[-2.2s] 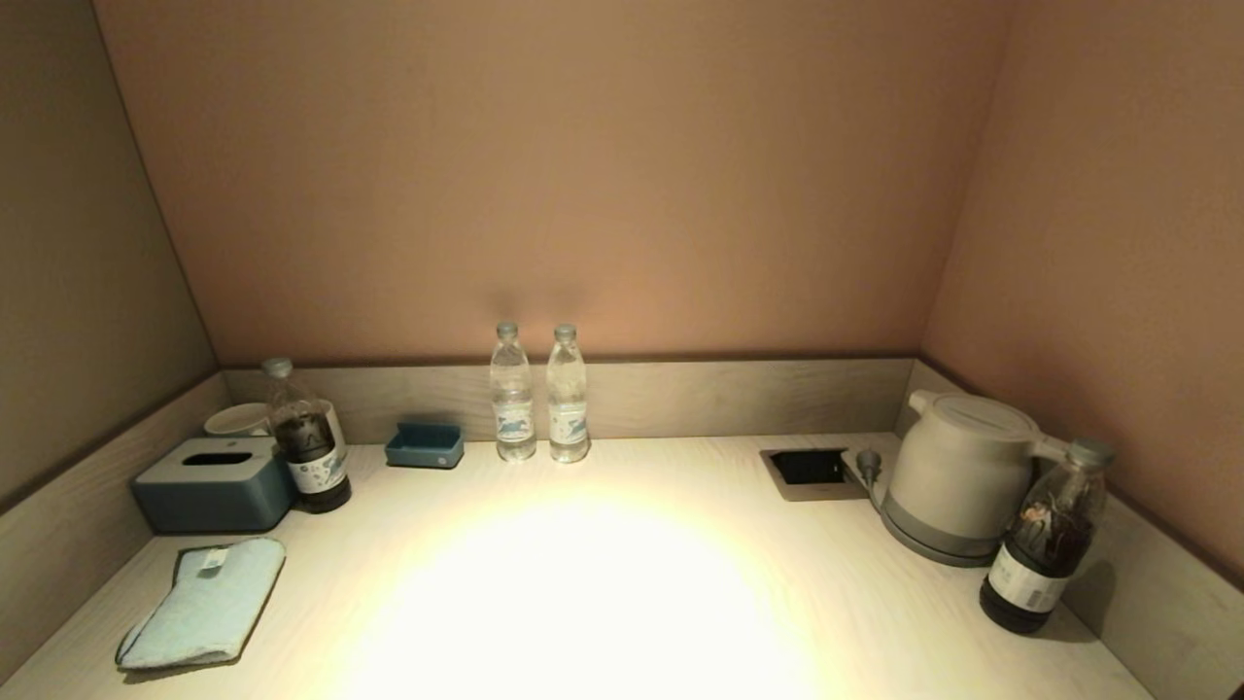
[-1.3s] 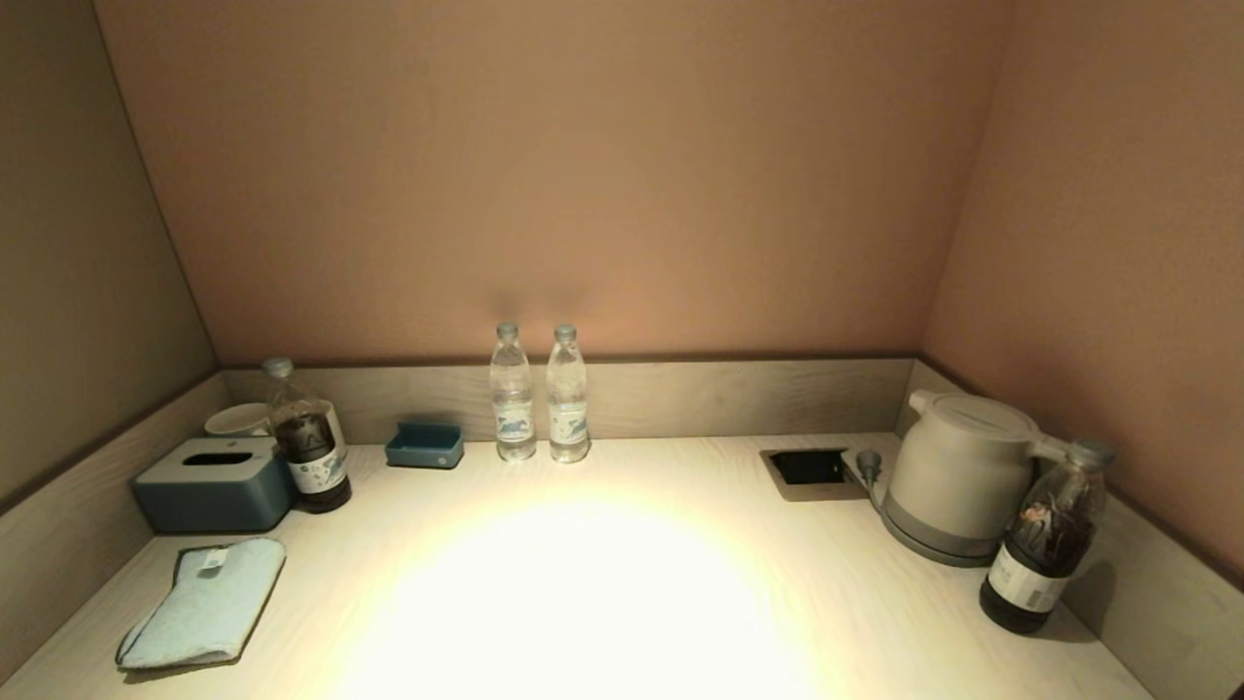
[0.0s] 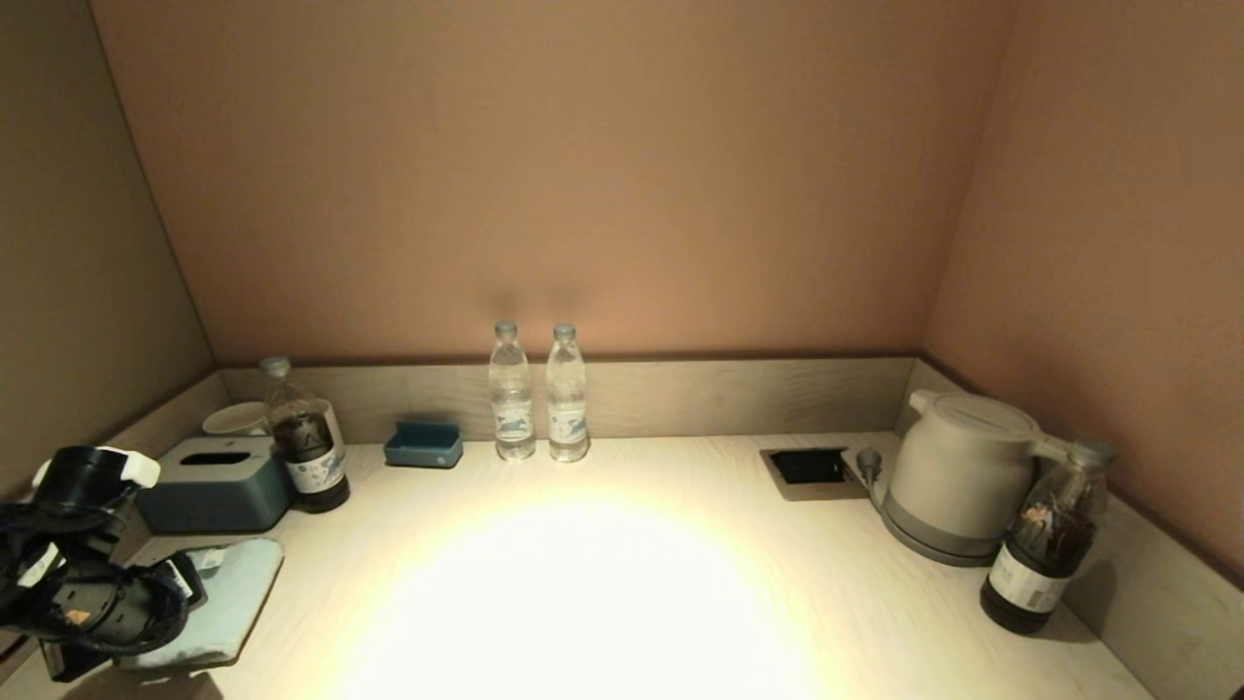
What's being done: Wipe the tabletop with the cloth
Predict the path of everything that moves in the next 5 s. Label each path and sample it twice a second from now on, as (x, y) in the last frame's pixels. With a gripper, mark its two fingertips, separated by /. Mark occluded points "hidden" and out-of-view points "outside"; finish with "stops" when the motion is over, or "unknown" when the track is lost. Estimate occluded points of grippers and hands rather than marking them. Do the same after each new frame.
light blue cloth: (204, 605) (204, 605) (204, 605) (204, 605) (204, 605) (204, 605) (203, 602) (254, 540) (360, 520) (469, 535) (565, 548)
robot's left gripper: (220, 590)/(223, 588) (240, 579)/(243, 577) (210, 584)/(267, 549) (203, 583)/(283, 536) (206, 588)/(292, 538) (231, 582)/(277, 555) (250, 574)/(254, 572) (269, 504)/(273, 502) (391, 480)/(395, 478) (494, 505)/(498, 504) (584, 509)/(588, 509)

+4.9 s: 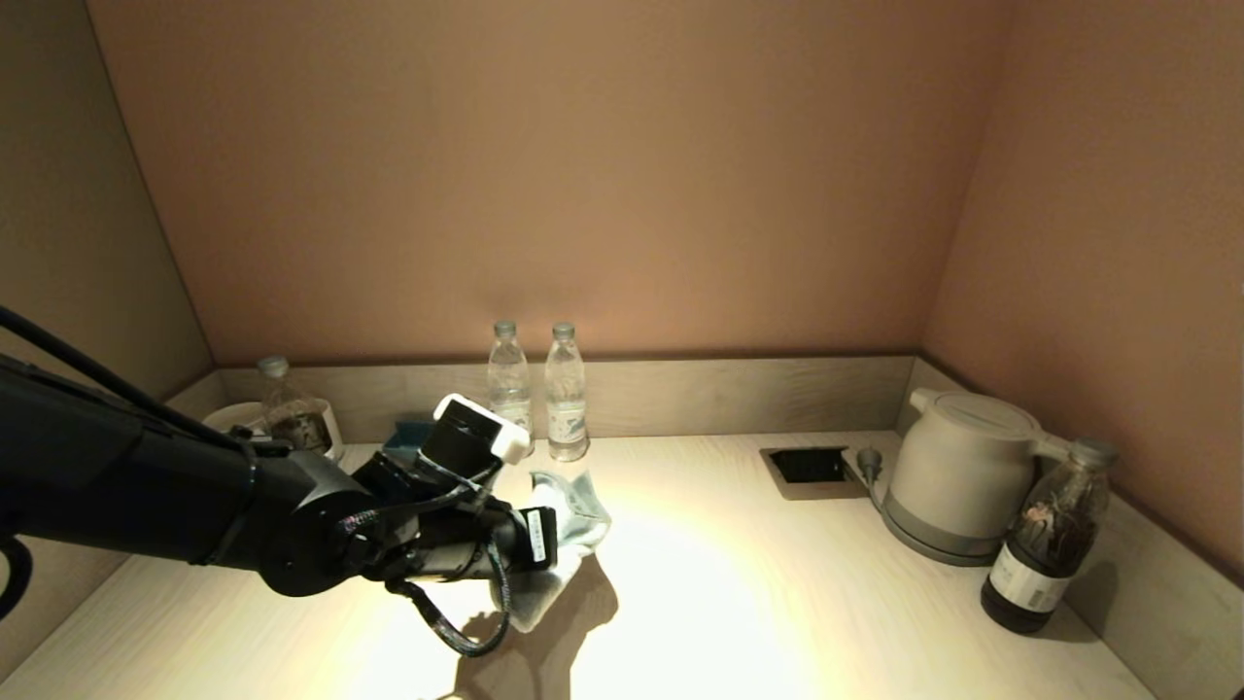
light blue cloth: (546, 544) (616, 559) (663, 576) (692, 614) (682, 645) (653, 625) (622, 597) (563, 558) (529, 562) (512, 605) (529, 640)
robot's left gripper: (564, 504)/(567, 503) (637, 521)/(641, 521) (676, 531)/(680, 531) (699, 554)/(703, 554) (689, 573)/(692, 574) (677, 582)/(680, 582) (638, 538)/(641, 539) (575, 511)/(578, 512) (536, 521)/(540, 521) (527, 559)/(531, 559) (541, 592)/(545, 592)

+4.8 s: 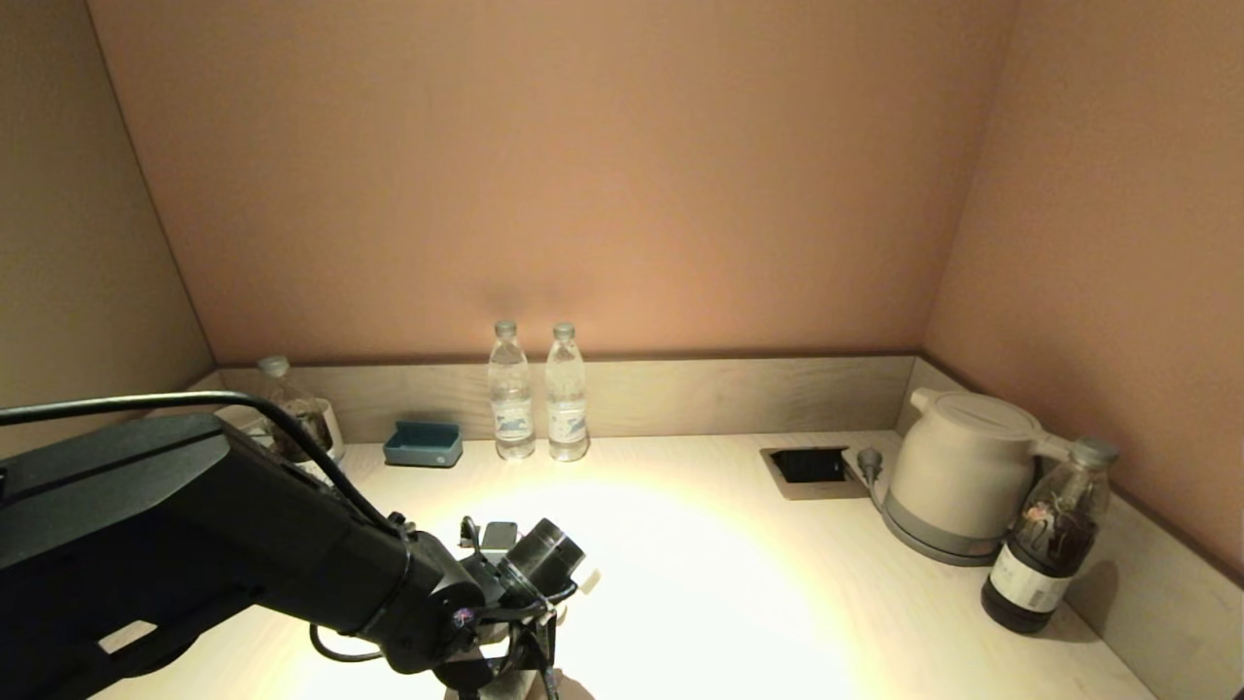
light blue cloth: (511, 642) (555, 638) (630, 657) (691, 687) (701, 693) (655, 682) (569, 659) (508, 623) (512, 587) (570, 582) (649, 621)
robot's left gripper: (532, 590)/(536, 589) (579, 576)/(583, 576) (653, 582)/(657, 582) (713, 608)/(717, 610) (734, 622)/(739, 623) (675, 633)/(679, 634) (579, 606)/(583, 606) (522, 581)/(526, 580) (527, 537)/(530, 537) (583, 525)/(586, 524) (684, 562)/(688, 562)

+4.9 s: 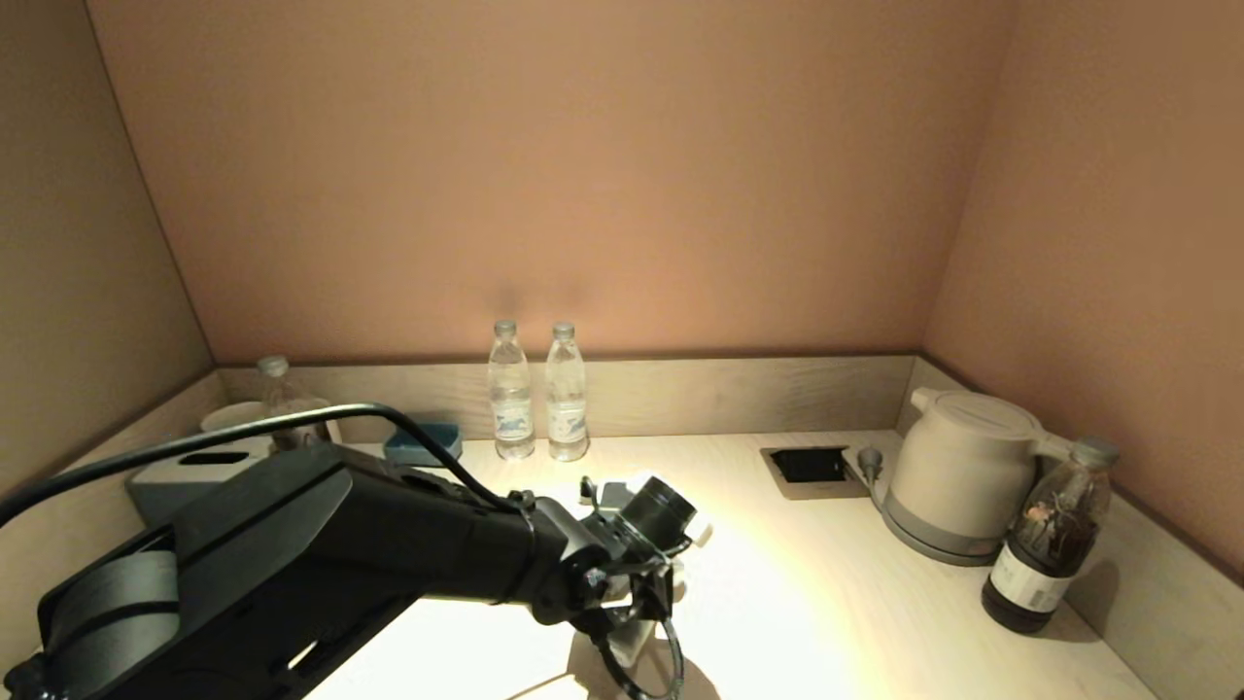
light blue cloth: (630, 601) (703, 675) (618, 644) (471, 616) (401, 624) (366, 645) (385, 677) hidden (658, 686) (687, 666) (615, 616)
robot's left gripper: (646, 543)/(649, 543) (714, 599)/(718, 600) (633, 573)/(637, 574) (498, 562)/(502, 562) (404, 564)/(408, 563) (382, 590)/(386, 588) (437, 629)/(441, 629) (516, 639)/(520, 639) (667, 584)/(672, 585) (712, 571)/(715, 572) (652, 535)/(656, 535)

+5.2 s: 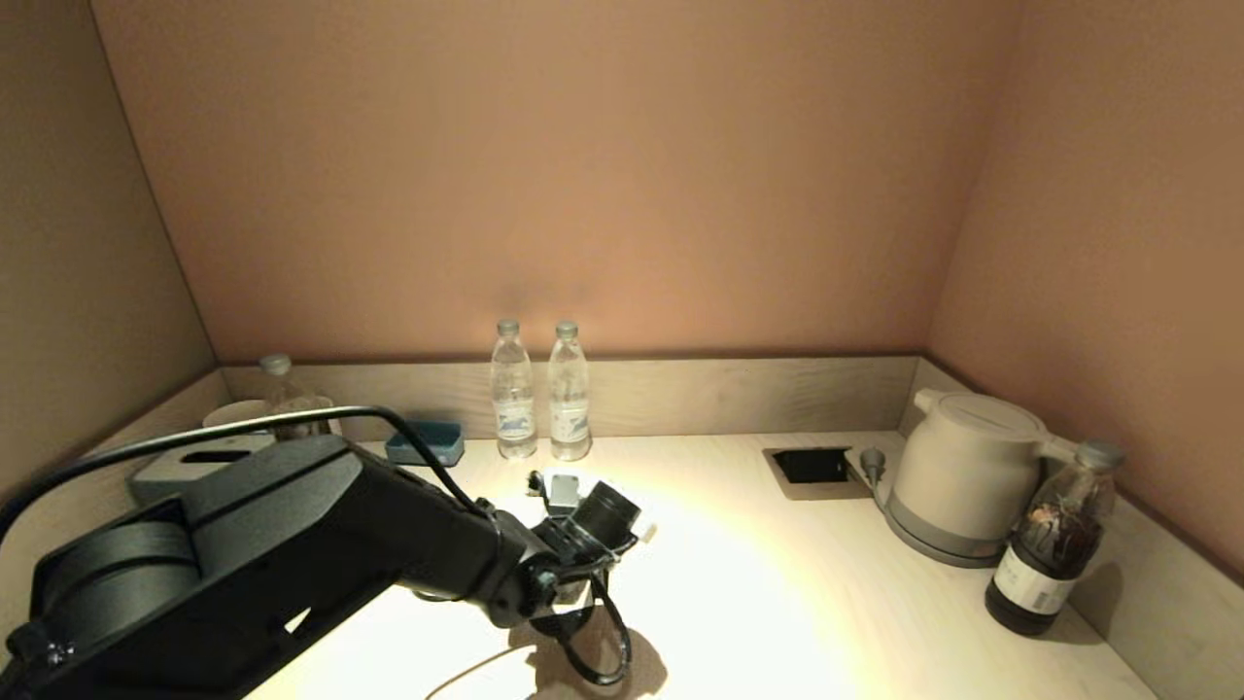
light blue cloth: (562, 585) (474, 567) (414, 570) (376, 601) (416, 664) (451, 698) (452, 670) (368, 578) (158, 500) (91, 510) (76, 549)
robot's left gripper: (579, 516)/(582, 516) (489, 519)/(492, 519) (436, 529)/(440, 529) (403, 567)/(407, 566) (450, 630)/(455, 629) outside (487, 661)/(493, 662) (414, 538)/(420, 538) (198, 463)/(204, 461) (124, 472)/(130, 470) (116, 518)/(122, 516)

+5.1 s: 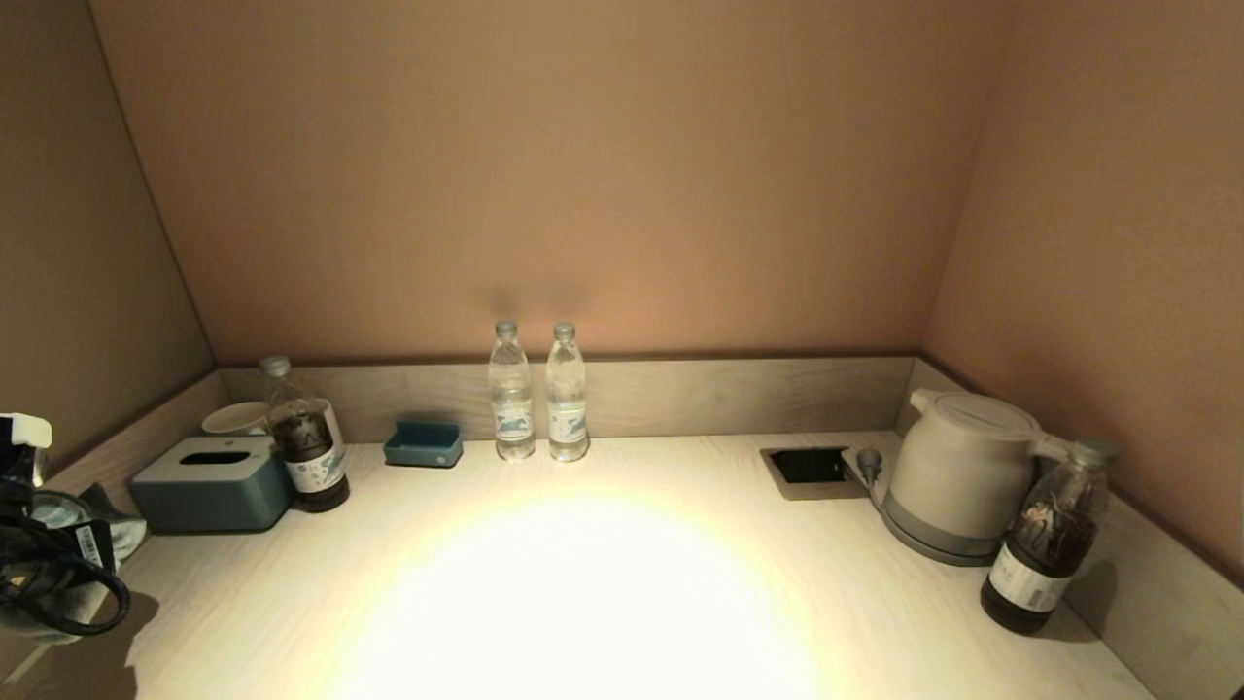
light blue cloth: (76, 562) (83, 589) (91, 591) (95, 593) (101, 598) (105, 603) (109, 608) stops
robot's left gripper: (112, 537)/(118, 535) (123, 559)/(129, 558) (133, 554)/(138, 553) (137, 559)/(142, 558) (142, 562)/(146, 561) (132, 564)/(161, 559) (102, 559)/(182, 541) (88, 509)/(191, 478) (148, 476)/(242, 441) (174, 432)/(250, 409) (194, 405)/(197, 404)

